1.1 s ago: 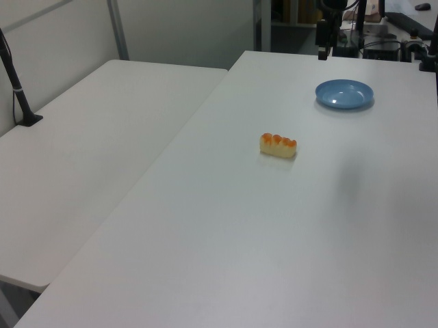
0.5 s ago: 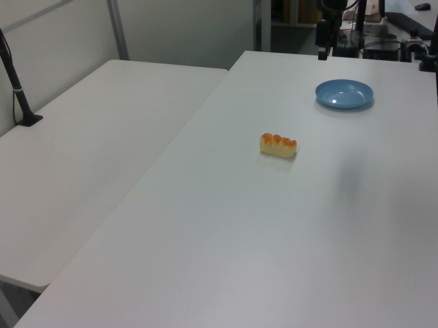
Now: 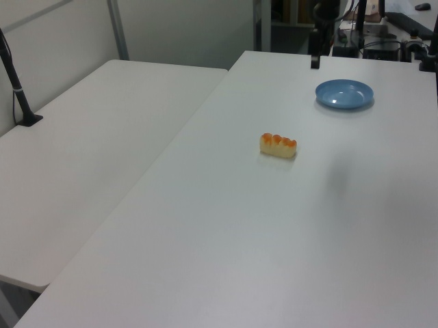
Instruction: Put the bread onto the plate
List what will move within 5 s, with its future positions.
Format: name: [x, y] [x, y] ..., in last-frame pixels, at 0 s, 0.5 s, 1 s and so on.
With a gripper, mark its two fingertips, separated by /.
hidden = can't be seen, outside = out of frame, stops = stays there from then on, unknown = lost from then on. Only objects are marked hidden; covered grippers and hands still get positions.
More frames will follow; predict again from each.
yellow bread loaf: [278, 146] [278, 146] [278, 146] [278, 144] [278, 144] [277, 147] [279, 143] [297, 115] [327, 85] [334, 94] [335, 94]
gripper: [325, 56]/[316, 69] [297, 95]/[286, 110] [282, 128]/[268, 143] [279, 140]/[266, 155] [281, 135]/[267, 150] [286, 137]/[272, 153] [285, 147]/[278, 155] [301, 113]/[298, 118] [339, 83]/[337, 88] [339, 93]/[338, 100] [338, 79]/[334, 93]

